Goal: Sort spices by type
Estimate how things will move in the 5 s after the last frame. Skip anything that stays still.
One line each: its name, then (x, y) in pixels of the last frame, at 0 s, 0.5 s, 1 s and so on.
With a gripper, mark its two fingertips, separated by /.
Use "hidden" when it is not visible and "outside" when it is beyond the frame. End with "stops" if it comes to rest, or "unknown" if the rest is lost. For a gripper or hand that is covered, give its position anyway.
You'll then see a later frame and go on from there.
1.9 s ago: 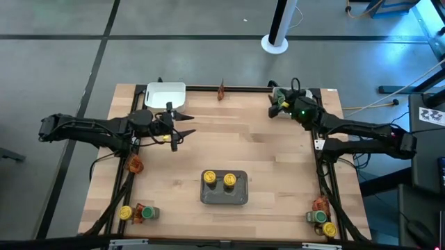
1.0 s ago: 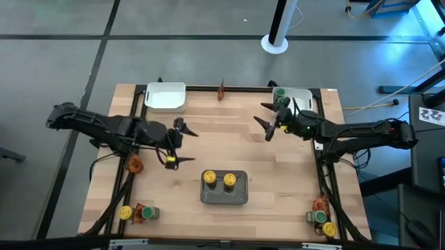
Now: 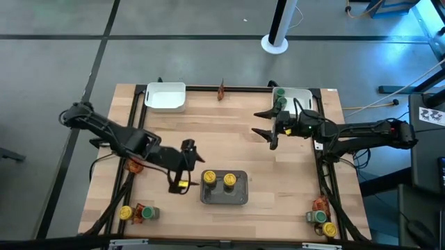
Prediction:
robot's left gripper: (204, 163)/(199, 184) (179, 171)/(179, 190) (166, 181)/(166, 201) (160, 194)/(162, 213) (154, 200)/(154, 219) (150, 200)/(151, 219) (151, 202)/(152, 213) (156, 197)/(157, 206) (170, 165)/(171, 174) (186, 140)/(187, 149) (202, 133)/(204, 142)

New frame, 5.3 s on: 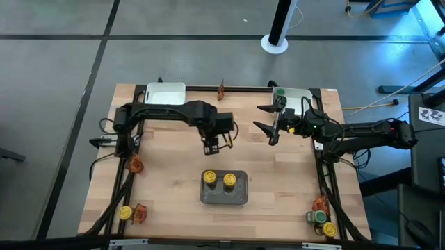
robot's left gripper: (212, 132)/(213, 141) (221, 136)/(222, 145) (225, 138)/(225, 147) (226, 139)/(225, 148) (229, 138)/(228, 151) (221, 125)/(222, 139) (205, 125)/(207, 139) (206, 122)/(208, 137) (204, 126)/(205, 141) stops
robot's right gripper: (253, 121)/(257, 107) (253, 121)/(257, 107) (253, 119)/(258, 105) (253, 119)/(258, 105) (253, 119)/(258, 105) (253, 119)/(257, 106) (251, 126)/(254, 111) (239, 128)/(242, 115) (228, 130)/(230, 116) (219, 139)/(222, 125) (219, 143)/(222, 131)

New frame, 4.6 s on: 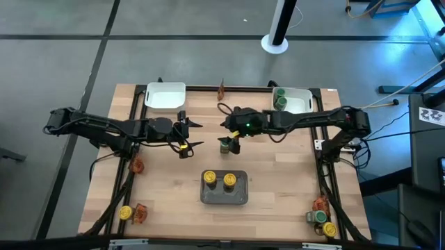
robot's right gripper: (218, 140)/(221, 126) (219, 143)/(222, 131) (221, 149)/(224, 137) (223, 147)/(225, 139) (225, 144)/(228, 136) (241, 123)/(246, 115) (267, 96)/(275, 90) (286, 84)/(295, 80) (290, 89)/(299, 87) (287, 92)/(295, 90) (285, 94)/(293, 93)

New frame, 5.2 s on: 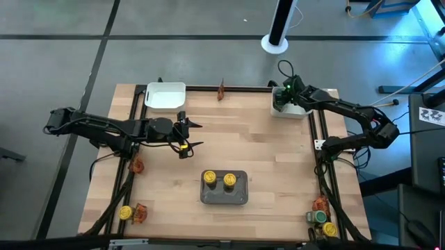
robot's right gripper: (285, 95)/(293, 94) (285, 95)/(294, 94) (285, 96)/(293, 95) (288, 94)/(296, 93) (286, 93)/(295, 92) (285, 95)/(294, 94) (284, 96)/(292, 95) (283, 96)/(295, 94) (283, 93)/(295, 89) (276, 118)/(285, 108) (274, 144)/(281, 132)

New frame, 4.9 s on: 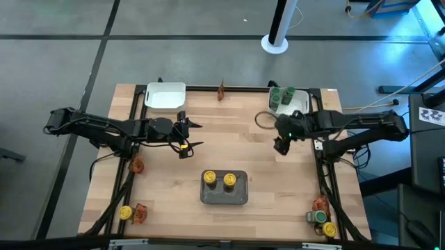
robot's right gripper: (274, 139)/(281, 128) (278, 162)/(285, 150) (284, 176)/(291, 165) (285, 185)/(293, 173) (287, 189)/(292, 176) (290, 196)/(295, 182) (299, 208)/(306, 195) (308, 216)/(315, 203) (316, 220)/(323, 207) (319, 222)/(324, 207) (319, 222)/(322, 207)

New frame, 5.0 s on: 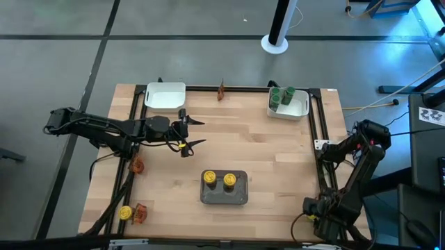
robot's right gripper: (319, 222)/(322, 207) (320, 222)/(321, 206) (316, 218)/(318, 208) (307, 213)/(309, 203) (296, 205)/(300, 196) (286, 175)/(293, 168) (281, 148)/(289, 142) (285, 125)/(293, 119) (288, 109)/(296, 104) (286, 99)/(295, 96) (284, 100)/(293, 97)

